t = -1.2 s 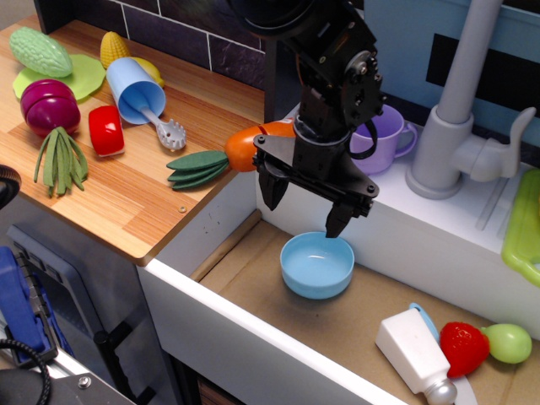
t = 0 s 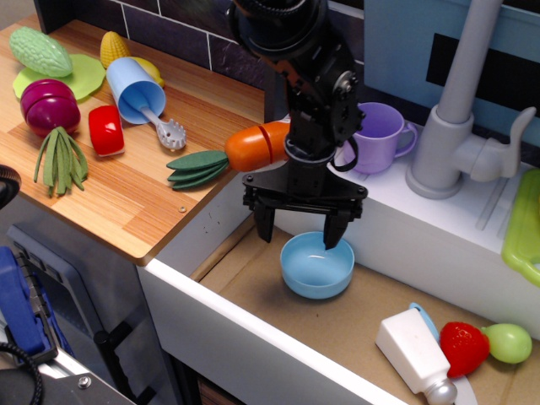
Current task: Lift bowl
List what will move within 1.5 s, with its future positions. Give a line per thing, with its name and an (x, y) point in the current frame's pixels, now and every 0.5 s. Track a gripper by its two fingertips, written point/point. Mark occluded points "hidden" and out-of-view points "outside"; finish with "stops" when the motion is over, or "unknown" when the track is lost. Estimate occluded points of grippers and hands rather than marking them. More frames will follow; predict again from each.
black gripper: (267, 242)/(329, 249) (268, 250)/(327, 256) (256, 272)/(314, 278) (243, 289)/(298, 289)

